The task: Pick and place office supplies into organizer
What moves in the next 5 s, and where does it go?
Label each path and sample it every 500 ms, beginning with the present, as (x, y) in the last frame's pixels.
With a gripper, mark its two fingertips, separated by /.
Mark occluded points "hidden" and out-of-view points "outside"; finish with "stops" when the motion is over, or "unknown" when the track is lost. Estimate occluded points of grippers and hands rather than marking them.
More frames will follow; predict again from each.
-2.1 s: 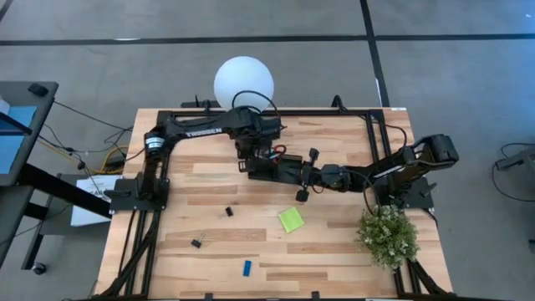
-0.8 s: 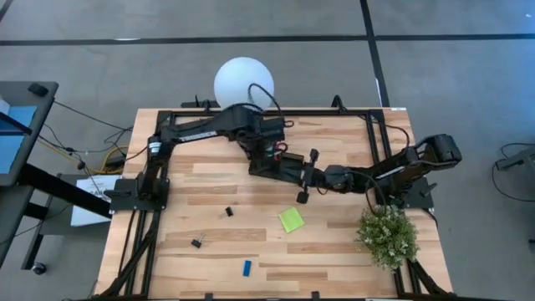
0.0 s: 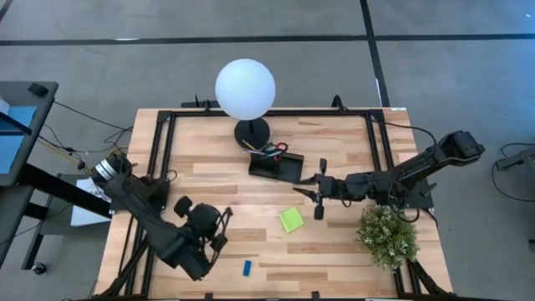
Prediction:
robot's left gripper: (215, 209)/(219, 213) (234, 207)/(237, 210) (235, 183)/(238, 190) (236, 208)/(238, 214) (233, 205)/(235, 212) (229, 203)/(233, 214) (230, 205)/(234, 216) (230, 208)/(233, 215) (258, 181)/(262, 187) (263, 164)/(266, 170) (268, 160)/(272, 166)

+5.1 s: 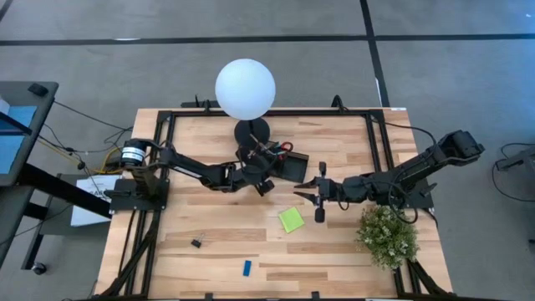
robot's left gripper: (268, 158)/(273, 163) (270, 155)/(276, 163) (276, 171)/(279, 180) (223, 171)/(228, 180) (217, 228)/(223, 235) (204, 239)/(210, 246) (191, 243)/(198, 249) (187, 241)/(198, 248) (189, 244)/(201, 250) (190, 240)/(201, 246) (190, 241)/(199, 246)
robot's right gripper: (293, 192)/(294, 188) (294, 193)/(294, 188) (294, 194)/(295, 190) (297, 206)/(297, 201) (295, 200)/(295, 195) stops

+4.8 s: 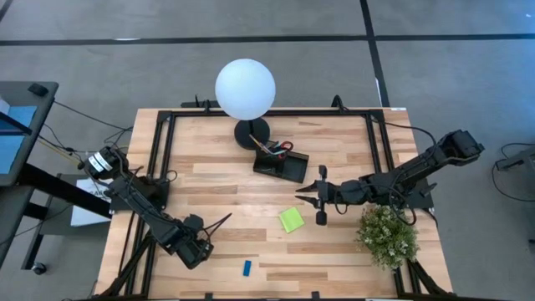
robot's left gripper: (189, 239)/(200, 246) (195, 238)/(200, 241) (236, 190)/(241, 194) (255, 163)/(259, 168) (262, 162)/(266, 167) (261, 159)/(267, 167) (277, 175)/(281, 182) (277, 185)/(280, 192) stops
robot's right gripper: (295, 196)/(296, 192) (295, 196)/(296, 192) (295, 195)/(295, 191) (296, 196)/(296, 192) (296, 196)/(296, 192) (296, 196)/(296, 192) (297, 200)/(297, 195) (294, 208)/(294, 205) (292, 207)/(293, 204) (293, 209)/(294, 206) (287, 207)/(288, 203)

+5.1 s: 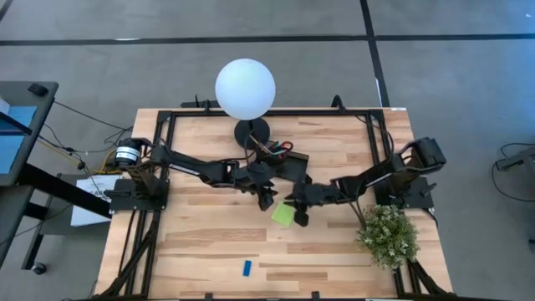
black desk organizer: (281, 165) (274, 166) stops
green sticky note pad: (284, 214) (283, 215) (286, 215) (292, 218) (299, 221) (299, 222) (298, 221) (301, 222) (304, 222) stops
yellow pencil: (259, 145) (252, 147) stops
robot's left gripper: (275, 186)/(278, 193) (277, 193)/(279, 201) (273, 196)/(275, 205) stops
robot's right gripper: (284, 203)/(284, 200) (277, 203)/(278, 200) (279, 206)/(280, 203) (286, 215)/(286, 211) (294, 217)/(293, 213) (297, 215)/(297, 211) (294, 213)/(294, 209) (292, 215)/(291, 211) (294, 215)/(294, 212) (314, 212)/(315, 209) (313, 210)/(315, 207)

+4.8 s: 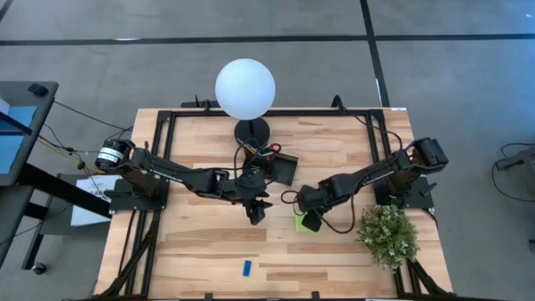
green sticky note pad: (306, 222) (306, 222) (305, 224) (303, 228) (304, 230) (297, 209) (288, 183) (286, 171) (286, 166) stops
robot's left gripper: (270, 196)/(273, 205) (270, 197)/(273, 205) (270, 197)/(272, 205) (270, 196)/(272, 205) (269, 197)/(272, 205) (269, 197)/(272, 205) (269, 197)/(272, 205) (269, 197)/(272, 205) (269, 197)/(272, 205) (266, 213)/(269, 221) (243, 242)/(245, 251)
robot's right gripper: (311, 212)/(312, 209) (312, 211)/(314, 208) (310, 217)/(311, 214) (311, 219)/(312, 216) (308, 221)/(308, 220) (303, 214)/(303, 214) (293, 175)/(293, 175) (293, 156)/(293, 156) (290, 159)/(292, 156) (292, 189)/(293, 184) (293, 219)/(293, 213)

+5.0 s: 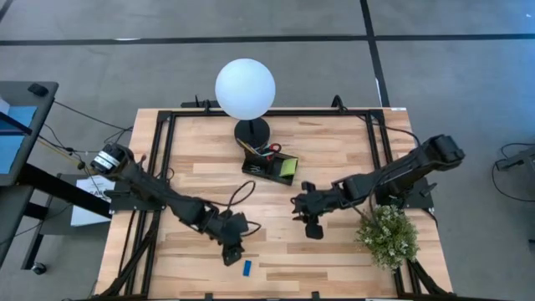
blue eraser: (247, 268) (247, 268) (248, 268) (248, 268) hidden hidden hidden hidden hidden (246, 223) hidden
robot's left gripper: (243, 242)/(245, 251) (240, 261)/(245, 266) (244, 268)/(251, 271) (251, 264)/(258, 267) (250, 280)/(255, 287) (247, 284)/(251, 290) (252, 260)/(252, 260) (250, 225)/(250, 225) (245, 222)/(245, 222) (248, 217)/(249, 219) (247, 214)/(244, 223)
robot's right gripper: (293, 219)/(293, 213) (293, 222)/(293, 216) (292, 214)/(291, 209) (292, 210)/(291, 204) (293, 220)/(291, 215) (293, 220)/(291, 215) (293, 220)/(291, 215) (293, 220)/(291, 215) (294, 222)/(292, 217) (296, 229)/(294, 224) (294, 223)/(293, 218)

